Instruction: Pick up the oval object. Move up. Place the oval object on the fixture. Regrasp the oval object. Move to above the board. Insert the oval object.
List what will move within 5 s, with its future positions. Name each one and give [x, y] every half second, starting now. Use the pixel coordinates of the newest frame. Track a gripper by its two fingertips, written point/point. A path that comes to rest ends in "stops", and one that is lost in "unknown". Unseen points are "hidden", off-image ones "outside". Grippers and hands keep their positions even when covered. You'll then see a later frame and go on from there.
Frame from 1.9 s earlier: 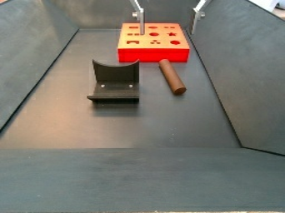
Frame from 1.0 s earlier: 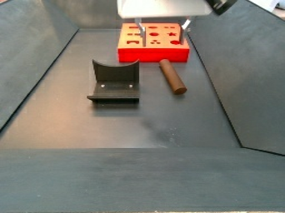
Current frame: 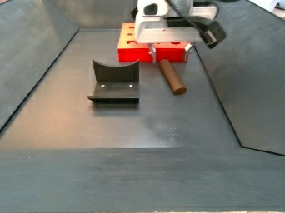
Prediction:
gripper: [155, 62]/[181, 60] [156, 69]/[181, 68] [156, 69]/[182, 67] [161, 64]/[187, 66] [156, 65]/[181, 67] [154, 67]/[179, 68] [155, 67]/[180, 69] [155, 67]/[180, 68] [162, 68]/[173, 69] [163, 66]/[174, 66] [164, 66]/[175, 67]

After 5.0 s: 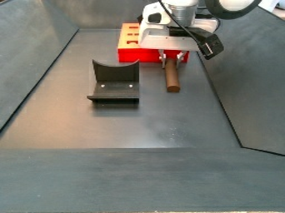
brown oval peg: [172, 75] [175, 75] [175, 63] [176, 52] [178, 38] [181, 26] [183, 16] [168, 24] [153, 30] [135, 28] [120, 29]
gripper: [164, 66]/[175, 67] [166, 66]/[177, 67] [166, 55]/[178, 56] [166, 45]/[178, 46] [167, 33]/[180, 34] [169, 18]/[183, 19] [168, 11]/[183, 12] [156, 19]/[171, 20] [140, 26]/[156, 27] [125, 21]/[141, 22] [112, 16]/[128, 17]

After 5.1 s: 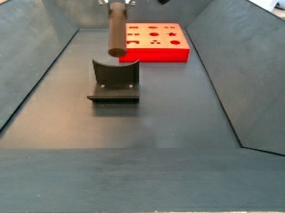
brown oval peg: [117, 29] [118, 30] [118, 33] [118, 50] [118, 68] stops
gripper: [109, 16]/[125, 16] [109, 14]/[125, 13] [109, 12]/[125, 11] [110, 32]/[125, 32] [111, 51]/[125, 51] [99, 38]/[132, 39] [95, 11]/[132, 12] [115, 13]/[151, 13] [136, 14]/[171, 15] [146, 39]/[175, 44] [147, 45]/[173, 52]

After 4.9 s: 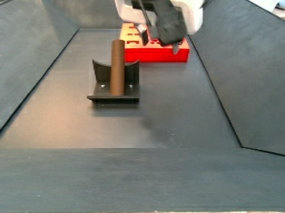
gripper: [147, 44]/[173, 51] [149, 46]/[170, 52] [151, 50]/[166, 51] [156, 52]/[162, 44] [160, 55]/[160, 43] [160, 55]/[161, 43] [156, 54]/[158, 41] [144, 54]/[145, 41] [135, 55]/[134, 42] [129, 55]/[125, 42] [122, 55]/[118, 42]

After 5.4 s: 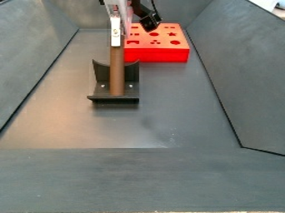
brown oval peg: [117, 68] [104, 37] [90, 12] hidden hidden hidden hidden hidden hidden hidden hidden
gripper: [119, 51]/[116, 46] [108, 22]/[105, 12] outside outside outside outside outside outside outside outside outside

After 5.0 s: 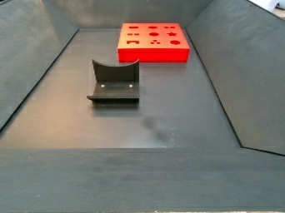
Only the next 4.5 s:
brown oval peg: hidden hidden hidden hidden [151, 2] [147, 4] [146, 5] [148, 7] [149, 9] [151, 12]

